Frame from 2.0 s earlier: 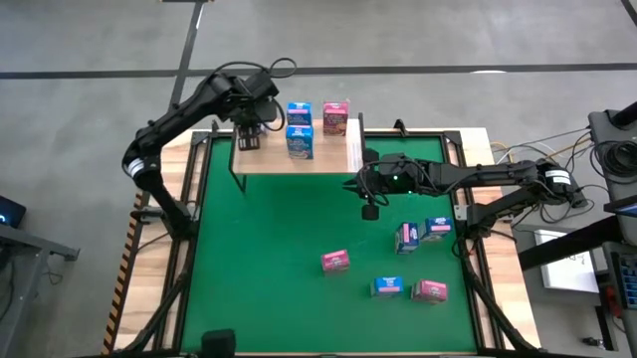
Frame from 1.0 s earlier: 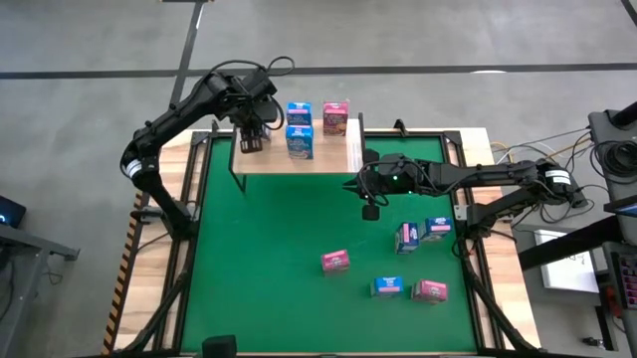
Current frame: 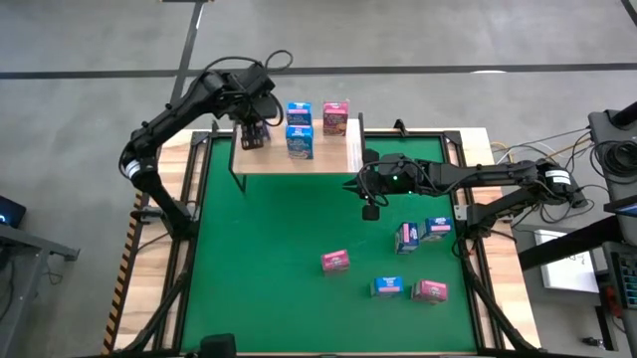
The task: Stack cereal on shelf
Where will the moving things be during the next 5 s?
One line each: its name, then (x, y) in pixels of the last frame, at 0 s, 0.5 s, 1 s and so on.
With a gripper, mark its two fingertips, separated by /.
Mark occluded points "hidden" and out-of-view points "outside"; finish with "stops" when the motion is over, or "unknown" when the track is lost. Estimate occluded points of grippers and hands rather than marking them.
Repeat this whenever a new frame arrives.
robot's left gripper: (257, 114)/(259, 132) (262, 103)/(267, 121) (263, 145)/(264, 155) (256, 143)/(256, 146) (258, 140)/(258, 142) (255, 134)/(256, 136) (260, 136)/(261, 138) (259, 135)/(260, 138) (258, 133)/(259, 136) (257, 133)/(258, 135) (272, 147)/(273, 150)

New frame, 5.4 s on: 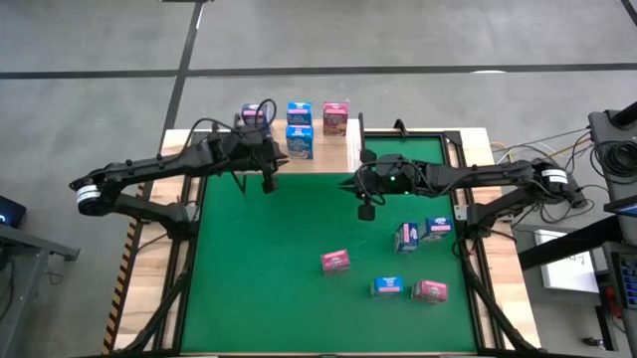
robot's left gripper: (287, 158)/(288, 160) (296, 179)/(296, 181) (296, 206)/(296, 209) (278, 195)/(279, 198) stops
robot's right gripper: (338, 188)/(338, 186) (330, 190)/(330, 188) (335, 227)/(334, 226) (338, 238)/(337, 232) (329, 246)/(328, 228) (341, 261)/(340, 244) (339, 264)/(338, 248) stops

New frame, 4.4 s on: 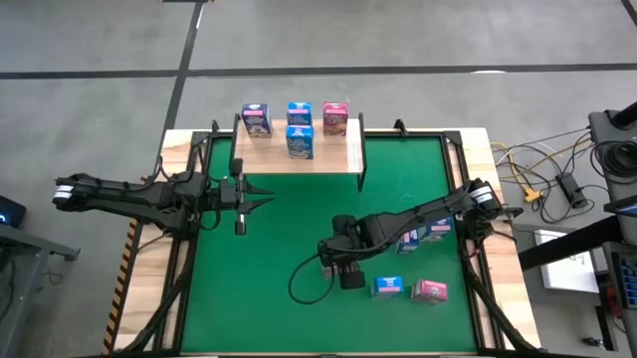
pink cereal box: (335, 266) (335, 266) (335, 266) (336, 225) (337, 185) (337, 157) (336, 148) (336, 141) (338, 140) stops
robot's right gripper: (339, 265)/(337, 248) (338, 265)/(336, 250) (338, 264)/(336, 253) (331, 245)/(330, 234) (336, 194)/(336, 183) (345, 144)/(346, 134) (340, 137)/(340, 127) (341, 137)/(341, 127) (338, 137)/(340, 124) (337, 134)/(338, 121) (361, 136)/(362, 132)

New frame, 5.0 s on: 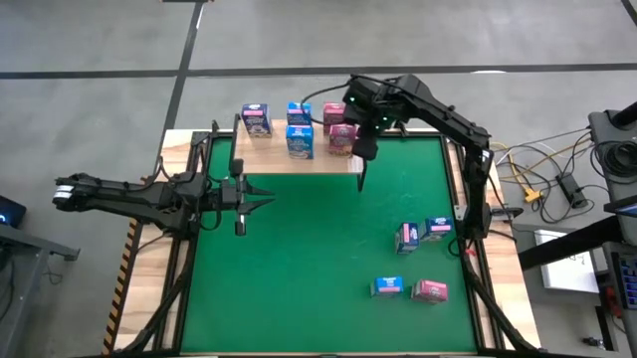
robot's right gripper: (361, 136)/(362, 132) (355, 132)/(355, 132) (349, 128)/(349, 128) (358, 136)/(358, 135) (330, 120)/(331, 120) (320, 124)/(321, 124) (321, 128)/(321, 128) (320, 126)/(320, 126) (324, 146)/(324, 145) (334, 155)/(334, 154) (333, 150)/(333, 150)

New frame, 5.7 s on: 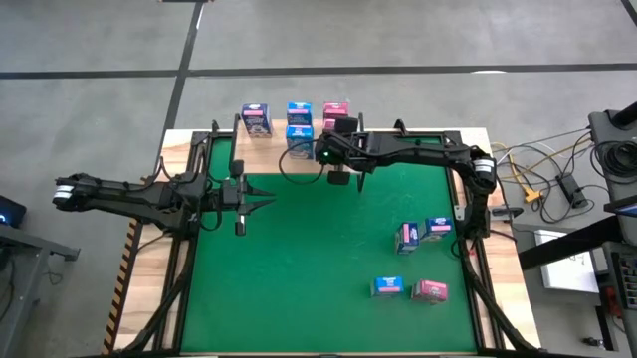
robot's right gripper: (333, 147)/(333, 146) (340, 148)/(340, 148) (354, 128)/(354, 127) (347, 125)/(347, 125) (328, 114)/(328, 114) (319, 124)/(320, 123) (322, 126)/(322, 126) (323, 126)/(323, 126) (326, 125)/(326, 124) (325, 124)/(325, 123) (347, 125)/(347, 124)

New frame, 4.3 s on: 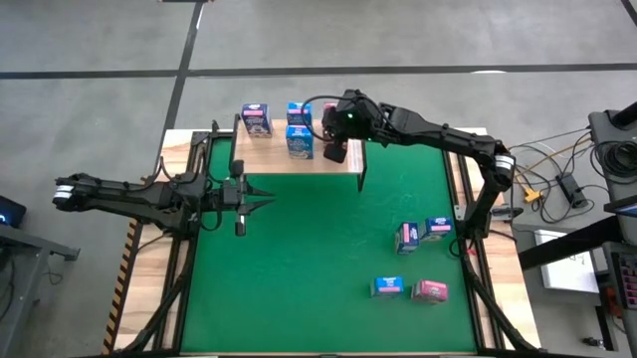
robot's right gripper: (324, 125)/(324, 125) (335, 122)/(335, 122) (349, 126)/(349, 126) (347, 126)/(347, 126) (347, 129)/(347, 128) (373, 203)/(373, 202) (401, 224)/(401, 224) (399, 229)/(410, 222) (404, 239)/(421, 228) (396, 235)/(411, 226) (399, 233)/(416, 223)

